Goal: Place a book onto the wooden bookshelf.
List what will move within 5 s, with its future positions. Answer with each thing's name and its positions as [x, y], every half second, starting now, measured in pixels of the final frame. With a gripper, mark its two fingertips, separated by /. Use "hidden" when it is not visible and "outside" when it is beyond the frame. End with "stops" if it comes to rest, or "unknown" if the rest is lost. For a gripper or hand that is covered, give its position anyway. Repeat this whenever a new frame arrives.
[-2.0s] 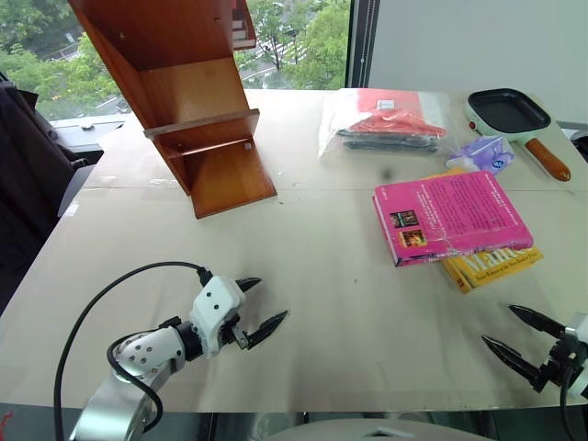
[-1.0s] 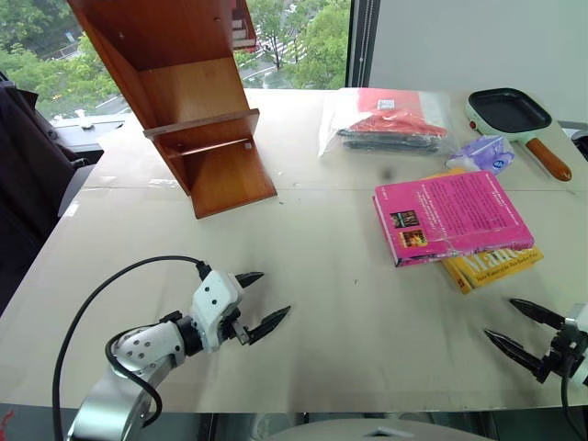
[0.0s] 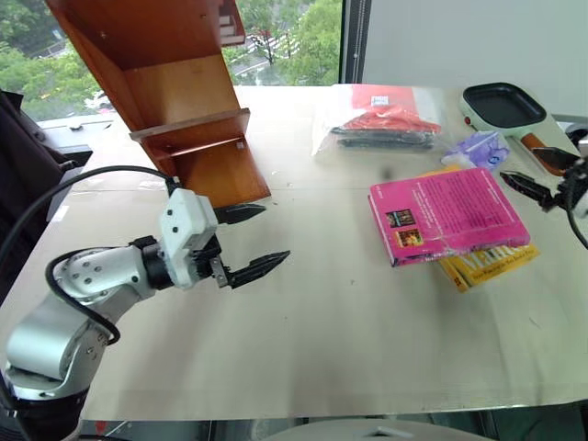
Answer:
pink book: [446, 216] [449, 217] [447, 215] [446, 220] [440, 226] [440, 230] [442, 232] [430, 230] [435, 232] stops
left gripper: [266, 208]/[290, 251] [275, 215]/[300, 262] [272, 221]/[299, 268] [275, 222]/[301, 268] [282, 224]/[305, 270] [300, 233]/[325, 271] [328, 248]/[356, 273] [401, 268]/[410, 269] [393, 244]/[401, 235] [397, 241]/[403, 226] [395, 242]/[390, 231]
right gripper: [531, 150]/[500, 172] [470, 151]/[465, 164] [471, 158]/[466, 169] [503, 176]/[496, 181] [518, 195]/[510, 199] [526, 211]/[519, 218] [535, 227]/[527, 237] [537, 251]/[510, 278] [536, 243]/[505, 270] [527, 267]/[501, 299] [551, 284]/[524, 322]

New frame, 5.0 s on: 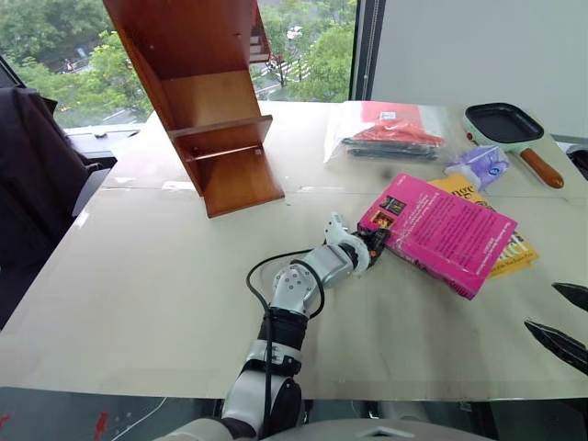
pink book: [436, 233] [434, 220] [473, 72] [450, 51] [372, 53] [302, 83] [243, 96] [213, 85] [202, 90] [200, 95] [221, 100]
left gripper: [395, 242]/[390, 231] [391, 231]/[385, 219] [421, 94]/[415, 77] [410, 54]/[421, 67] [360, 71]/[366, 61] [300, 92]/[304, 79] [250, 101]/[252, 86] [222, 96]/[220, 78] [212, 101]/[210, 83] [203, 107]/[196, 81] [202, 131]/[187, 68]
right gripper: [551, 284]/[524, 322] [549, 281]/[521, 318] [515, 249]/[492, 286] [493, 226]/[471, 261] [481, 170]/[467, 202] [455, 151]/[449, 178] [439, 139]/[434, 164] [431, 127]/[426, 153] [428, 125]/[424, 152] [423, 121]/[421, 148] [430, 115]/[424, 141]

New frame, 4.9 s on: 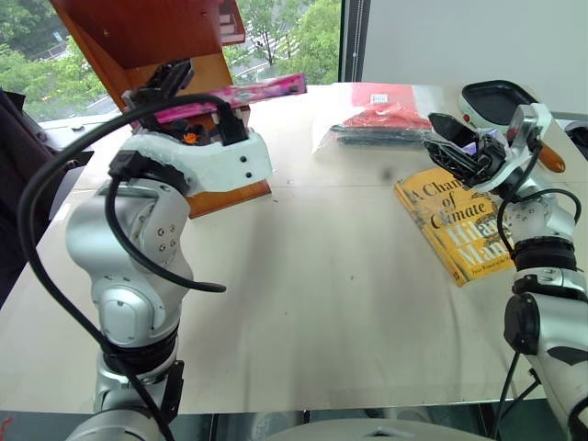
pink book: [219, 101] [227, 99] [227, 99] [248, 96] [242, 95] [240, 94] [232, 93] [215, 90] [217, 99] [212, 100] [220, 100]
left gripper: [204, 125]/[188, 61] [206, 157]/[192, 99] [237, 182]/[244, 148] [249, 145]/[293, 162] [326, 128]/[356, 134] [327, 97]/[359, 107] [318, 79]/[340, 89] [305, 73]/[312, 80] [310, 101]/[319, 106] [285, 143]/[310, 156] [236, 246]/[268, 264]
right gripper: [429, 115]/[424, 141] [432, 120]/[427, 147] [438, 138]/[431, 165] [453, 144]/[440, 172] [475, 147]/[458, 174] [483, 146]/[464, 174] [480, 144]/[462, 171] [477, 142]/[458, 170] [472, 149]/[454, 177] [468, 174]/[451, 202] [482, 235]/[460, 268]

